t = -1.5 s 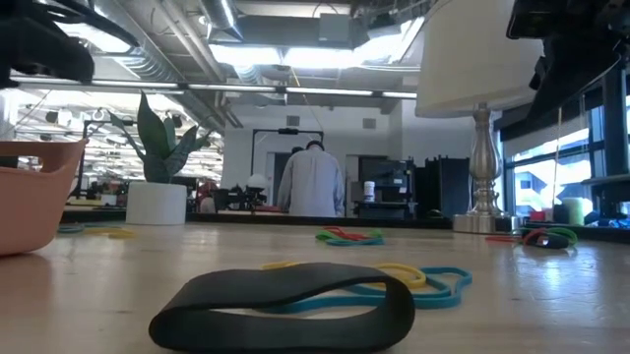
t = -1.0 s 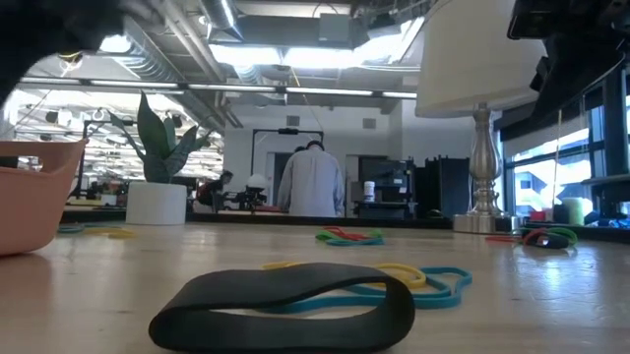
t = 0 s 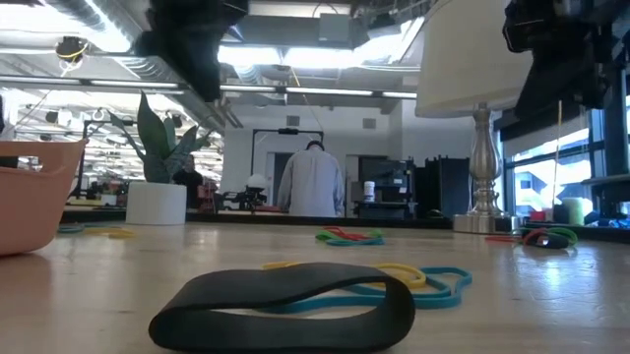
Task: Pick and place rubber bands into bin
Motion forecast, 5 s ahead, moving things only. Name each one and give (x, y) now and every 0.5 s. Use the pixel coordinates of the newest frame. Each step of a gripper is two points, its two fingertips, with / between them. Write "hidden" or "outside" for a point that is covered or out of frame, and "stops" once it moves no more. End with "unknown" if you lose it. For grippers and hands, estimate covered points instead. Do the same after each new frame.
blue rubber band: (77, 228) (77, 228) (77, 228) (77, 228) (77, 228) (77, 228) (77, 228) (77, 228) (95, 184) (90, 85) (34, 47)
robot's left gripper: (212, 101)/(216, 100) (250, 103)/(250, 103) (250, 107)/(250, 107) (253, 108)/(253, 108) (165, 134)/(172, 135) (106, 171)/(123, 176) (91, 212)/(107, 216) (100, 234)/(109, 235) (107, 166)/(107, 166) (117, 49)/(117, 49) outside
robot's right gripper: (518, 117)/(518, 117) (544, 108)/(544, 108) outside (628, 116)/(628, 116) outside outside (604, 97)/(604, 97) (581, 94)/(581, 94) (581, 91)/(581, 91) (589, 92)/(589, 92) (590, 92)/(590, 92)

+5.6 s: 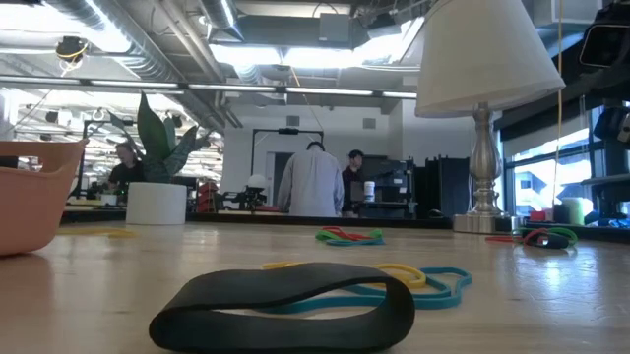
robot's left gripper: outside outside outside (96, 114)/(97, 114) (195, 146)/(195, 146) (198, 96)/(198, 96) (164, 56)/(164, 56) (166, 59)/(166, 59) (168, 58)/(167, 58) (195, 39)/(192, 34) outside
robot's right gripper: (597, 91)/(597, 91) (602, 91)/(602, 91) (602, 89)/(601, 92) (595, 96)/(594, 97) (565, 62)/(565, 62) (594, 74)/(593, 76) outside outside outside (589, 158)/(589, 159) outside

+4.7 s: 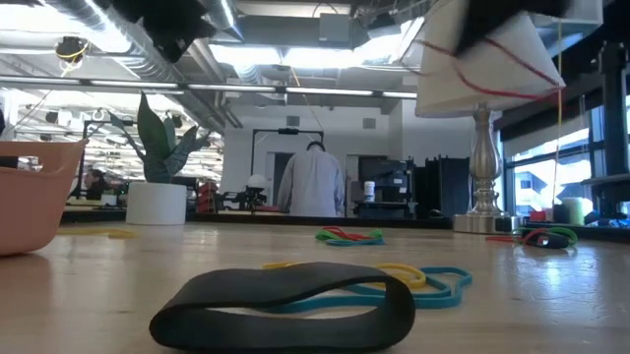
red rubber band: (482, 69) hidden hidden hidden hidden (229, 41) (124, 51) hidden hidden hidden hidden
robot's left gripper: (214, 30)/(206, 13) outside outside outside outside (244, 17)/(244, 17) outside outside outside outside outside
robot's right gripper: (462, 63)/(463, 63) outside outside outside outside outside (391, 11)/(396, 26) (523, 20)/(522, 23) (519, 14)/(519, 16) (518, 7)/(518, 10) (519, 4)/(517, 12)

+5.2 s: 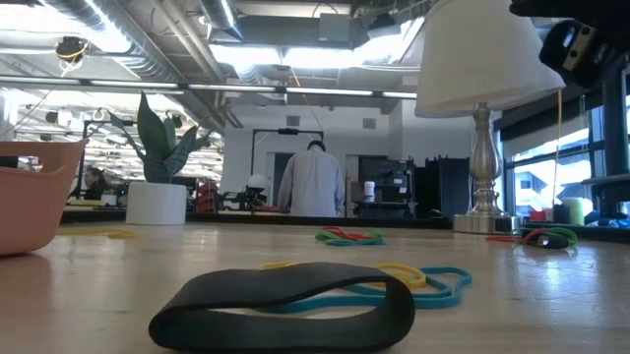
yellow rubber band: (345, 274) (345, 274) (345, 274) (345, 274) (345, 272) (322, 230) (209, 78) hidden hidden hidden (124, 14)
robot's right gripper: (517, 7)/(516, 11) outside (330, 39)/(330, 39) (330, 196)/(338, 197) (331, 293)/(354, 277) (331, 223)/(332, 223) outside outside outside outside outside

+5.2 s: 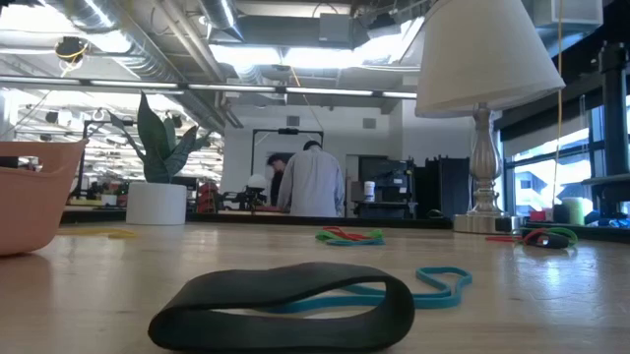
robot's left gripper: outside outside outside outside outside outside (128, 95)/(130, 83) (238, 111)/(238, 110) (293, 110)/(293, 110) (300, 106)/(300, 106) (324, 103)/(324, 103)
robot's right gripper: outside outside outside outside outside outside (587, 106)/(587, 108) (534, 150)/(534, 150) (533, 177)/(533, 177) (537, 192)/(538, 193) (579, 191)/(579, 191)

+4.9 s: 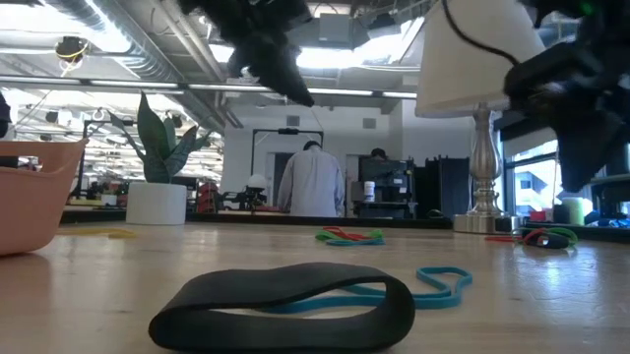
blue rubber band: (354, 241) (354, 241) (354, 241) (355, 241) (356, 235) (357, 186) (341, 189) (313, 238) stops
red rubber band: (346, 233) (346, 233) (346, 233) (347, 233) (350, 230) (367, 211) (375, 216) (372, 240) stops
robot's left gripper: (313, 104)/(313, 104) (356, 143)/(356, 143) (345, 215)/(349, 214) (335, 230)/(340, 231) (338, 226)/(338, 226) (348, 153)/(348, 153) (346, 65)/(347, 65) outside (340, 74)/(340, 74) (330, 201)/(339, 201) (321, 236)/(327, 239)
robot's right gripper: (569, 194)/(569, 194) (592, 176)/(592, 176) (584, 172)/(584, 173) (584, 172)/(584, 173) (584, 172)/(584, 173) (584, 171)/(584, 172) (583, 171)/(583, 172) (579, 170)/(579, 170) (578, 169)/(578, 170) (573, 164)/(573, 165) (573, 164)/(573, 165)

